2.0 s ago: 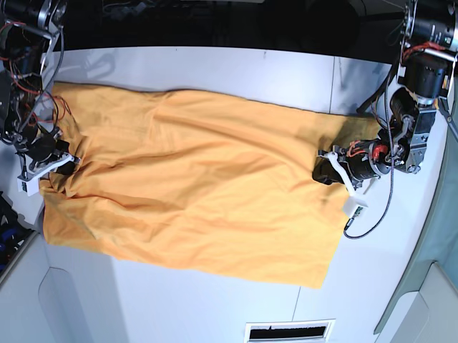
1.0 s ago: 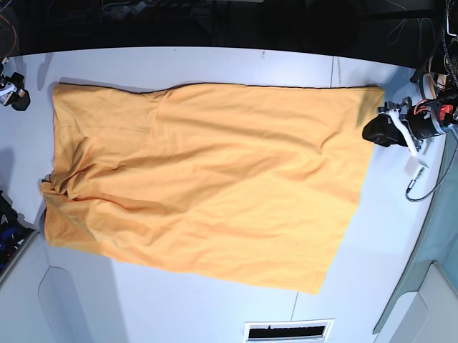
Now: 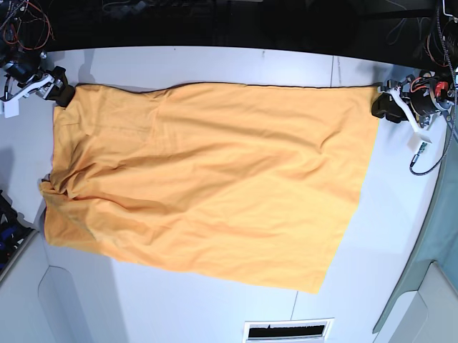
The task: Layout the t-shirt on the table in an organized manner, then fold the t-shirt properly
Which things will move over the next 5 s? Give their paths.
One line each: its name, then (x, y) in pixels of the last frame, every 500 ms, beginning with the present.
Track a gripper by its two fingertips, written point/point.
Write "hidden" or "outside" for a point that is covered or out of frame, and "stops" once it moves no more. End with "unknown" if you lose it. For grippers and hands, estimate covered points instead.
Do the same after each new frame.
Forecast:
orange t-shirt: (208, 179) (204, 178) (201, 162) (199, 157) (197, 161) (195, 179) (194, 185) (193, 186) (193, 186) (193, 186) (195, 175)
robot's left gripper: (385, 120)/(369, 114) (349, 99)/(347, 99) (363, 93)/(363, 92) (372, 98)/(372, 97) (383, 113)/(382, 112) (375, 163)/(374, 162) (362, 155)/(361, 154) (363, 186)/(357, 183) (365, 181)/(349, 174) (368, 167)/(351, 163) (348, 151)/(337, 149)
robot's right gripper: (76, 104)/(63, 99) (76, 99)/(76, 99) (60, 76)/(59, 76) (51, 63)/(50, 63) (31, 68)/(30, 68) (22, 126)/(22, 126) (46, 140)/(46, 140) (51, 137)/(44, 135) (26, 139)/(15, 131) (36, 120)/(23, 107) (51, 125)/(40, 115)

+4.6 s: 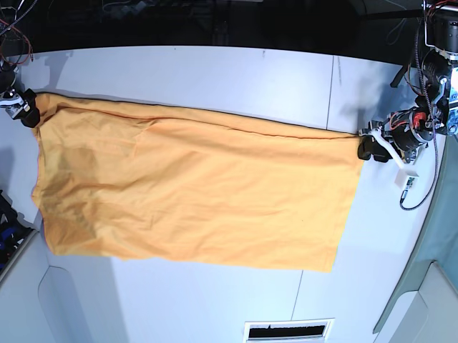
orange t-shirt: (193, 186) (196, 172) (199, 159) (201, 148) (202, 148) (203, 148) (203, 148) (202, 149) (202, 149) (196, 131) (195, 131)
robot's left gripper: (372, 161)/(355, 159) (337, 148)/(335, 148) (352, 107)/(350, 106) (358, 101)/(349, 95) (352, 137)/(339, 126) (356, 147)/(342, 136) (377, 196)/(361, 196) (345, 203)/(340, 204) (348, 210)/(347, 210) (345, 169)/(344, 169) (343, 167)/(342, 167)
robot's right gripper: (41, 124)/(28, 111) (49, 117)/(48, 116) (53, 91)/(52, 91) (52, 89)/(45, 86) (16, 149)/(4, 144) (14, 205)/(3, 198) (56, 195)/(45, 189) (73, 200)/(63, 194) (52, 205)/(51, 205) (45, 142)/(40, 141) (34, 196)/(17, 189)

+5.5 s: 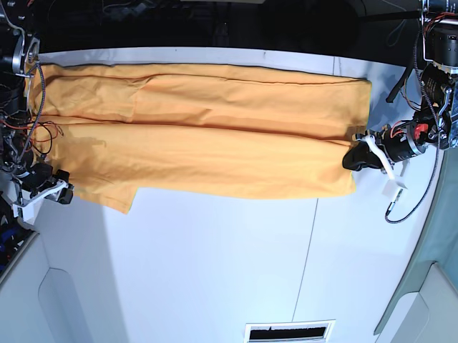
orange t-shirt: (195, 131) (196, 125) (197, 119) (198, 114) (199, 111) (200, 111) (200, 111) (200, 111) (199, 111) (196, 111) (205, 114)
robot's left gripper: (343, 166)/(342, 166) (349, 178)/(348, 178) (352, 190)/(351, 190) (347, 130)/(346, 129) (351, 127)/(341, 119) (363, 140)/(352, 133) (373, 145)/(357, 140) (382, 131)/(363, 128) (370, 121)/(353, 119) (345, 115)/(344, 115) (376, 137)/(374, 136)
robot's right gripper: (71, 204)/(60, 200) (67, 216)/(67, 216) (33, 200)/(33, 200) (51, 133)/(50, 133) (58, 141)/(47, 138) (51, 158)/(41, 154) (98, 143)/(98, 143) (113, 134)/(113, 134) (113, 129)/(113, 129) (115, 129)/(115, 129) (105, 148)/(105, 148)

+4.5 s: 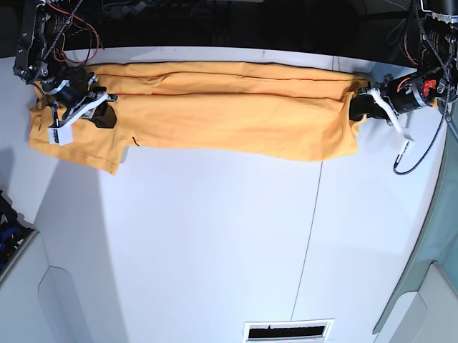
orange t-shirt: (196, 111) (205, 114) (196, 115) (170, 115) (166, 117) (171, 120) (157, 124) (145, 131) (155, 133) (171, 130) (175, 131)
robot's left gripper: (345, 115)/(344, 115) (376, 137)/(374, 136) (325, 160)/(323, 158) (232, 125)/(231, 123) (205, 133)/(190, 120) (201, 151)/(187, 138) (289, 170)/(273, 160) (237, 118)/(223, 107) (225, 119)/(210, 108) (248, 133)/(232, 125) (261, 162)/(256, 158)
robot's right gripper: (115, 129)/(115, 129) (105, 148)/(105, 148) (87, 150)/(87, 150) (39, 142)/(39, 142) (79, 104)/(64, 100) (95, 119)/(77, 114) (74, 124)/(73, 123) (54, 161)/(52, 160) (194, 125)/(186, 129) (220, 131)/(198, 144) (139, 210)/(139, 210)

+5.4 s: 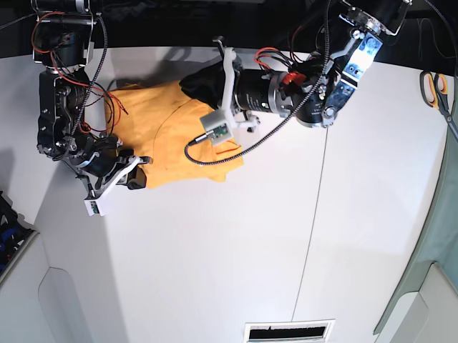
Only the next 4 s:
orange t-shirt: (175, 133) (175, 128) (218, 119) (220, 118) (220, 128) (223, 134) (228, 139) stops
robot's left gripper: (185, 89)/(182, 82) (238, 129)/(233, 124) (250, 164)/(245, 159) (276, 165)/(272, 161) (235, 108)/(232, 105) (250, 152)/(247, 150) (257, 161)/(254, 158) (305, 100)/(302, 97) outside
robot's right gripper: (144, 188)/(144, 188) (136, 152)/(136, 152) (182, 132)/(182, 132) (174, 149)/(174, 149) (172, 143)/(172, 143) (192, 110)/(192, 110) (200, 108)/(200, 108) (143, 68)/(143, 68) (135, 0)/(135, 0)

